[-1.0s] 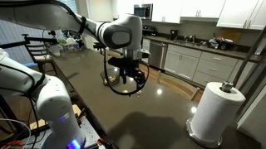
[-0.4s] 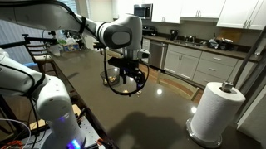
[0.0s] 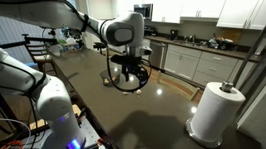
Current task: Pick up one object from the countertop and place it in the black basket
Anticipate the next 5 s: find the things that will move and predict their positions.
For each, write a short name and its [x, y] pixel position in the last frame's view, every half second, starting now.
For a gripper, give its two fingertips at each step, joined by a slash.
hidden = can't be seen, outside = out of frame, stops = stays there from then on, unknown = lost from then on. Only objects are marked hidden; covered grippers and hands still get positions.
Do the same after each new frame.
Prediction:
gripper: [140, 87]/[128, 82] [145, 78]/[133, 75] [148, 74]/[137, 71] [147, 76]/[137, 72] [144, 83]/[135, 79] [143, 90]/[134, 85] [143, 91]/[135, 87] [142, 93]/[135, 89] [141, 94]/[137, 91] [140, 93]/[138, 92] [139, 92]/[137, 91]

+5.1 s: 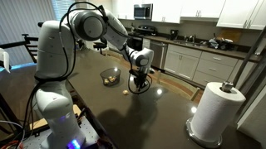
small white garlic bulb: [138, 89] [133, 82] [126, 75] [121, 71] [117, 69] [115, 69] [113, 68] [112, 68] [111, 68] [111, 79] [111, 82]
gripper: [139, 91]/[137, 90] [134, 84]/[132, 83] [127, 76]/[125, 76] [123, 72]/[121, 72] [119, 71]/[117, 71] [117, 69]/[115, 69] [114, 69]/[112, 69] [112, 69]/[109, 69] [111, 69]/[109, 69] [113, 69]/[108, 69] [115, 68]/[106, 68]

